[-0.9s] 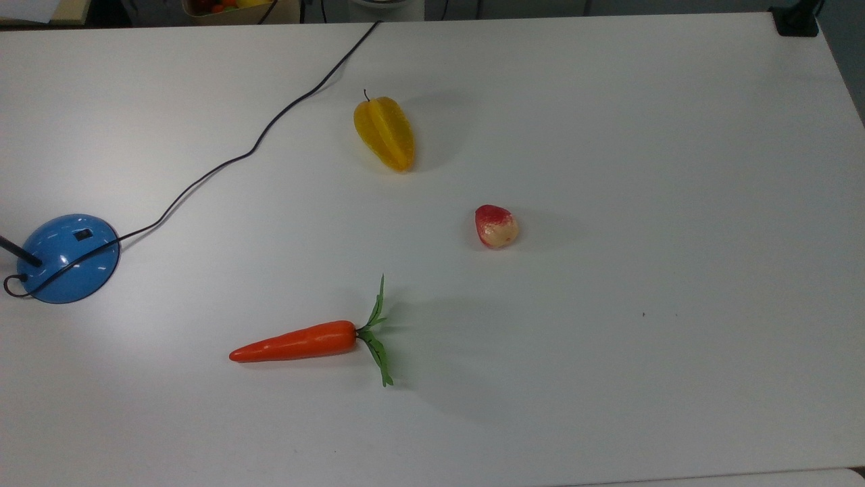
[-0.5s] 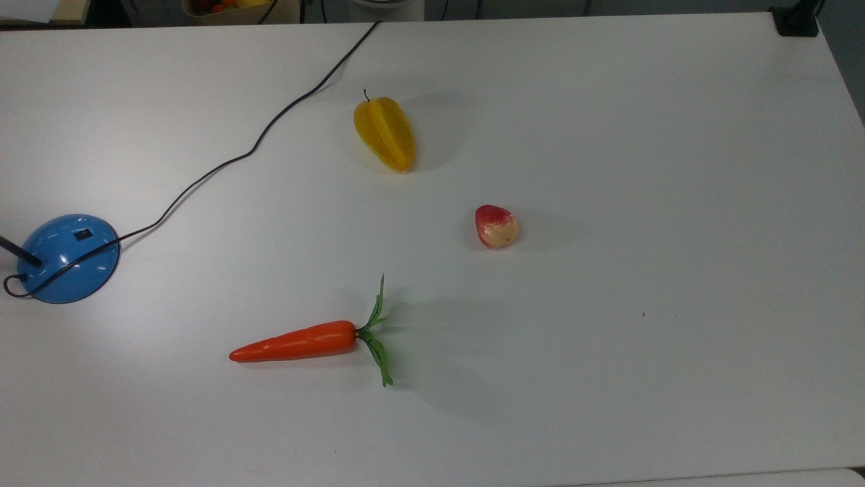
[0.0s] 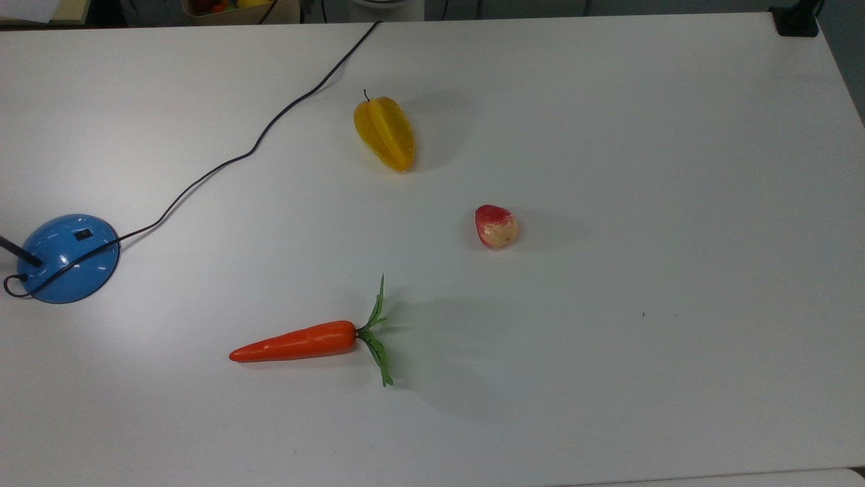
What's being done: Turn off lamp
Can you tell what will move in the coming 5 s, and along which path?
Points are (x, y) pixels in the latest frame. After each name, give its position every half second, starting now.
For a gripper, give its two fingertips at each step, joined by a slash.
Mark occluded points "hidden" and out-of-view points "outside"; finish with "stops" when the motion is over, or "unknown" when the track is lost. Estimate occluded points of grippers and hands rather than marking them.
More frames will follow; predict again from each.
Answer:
gripper: (235, 1)/(302, 6) (199, 31)/(232, 37) (179, 80)/(179, 80) (132, 112)/(133, 113) (89, 172)/(89, 172) (81, 203)/(81, 204) (73, 223)/(73, 223) (79, 228)/(79, 228) (82, 234)/(82, 234) (91, 239)/(91, 239) (89, 243)/(89, 243)

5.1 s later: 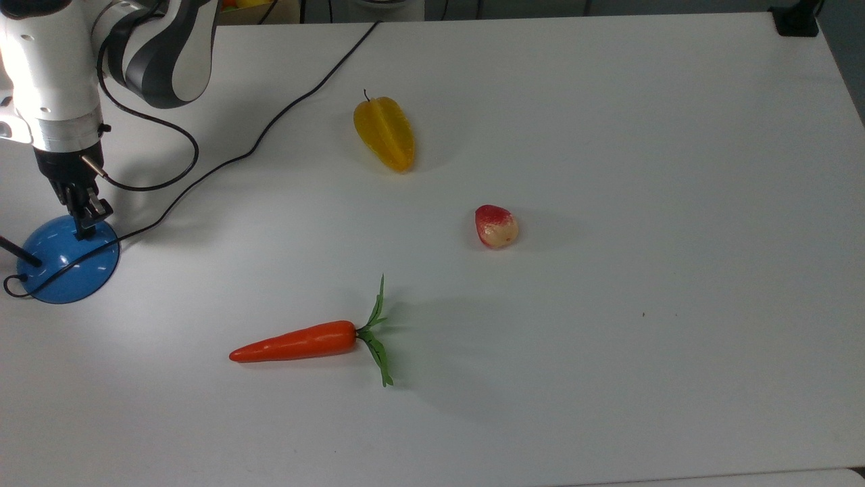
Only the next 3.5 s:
gripper: (89, 243)/(89, 243) (90, 244)/(91, 244) (91, 243)/(92, 244) (94, 242)/(94, 243) (104, 237)/(105, 237) (121, 188)/(122, 188) (178, 84)/(195, 88) (230, 27)/(296, 31)

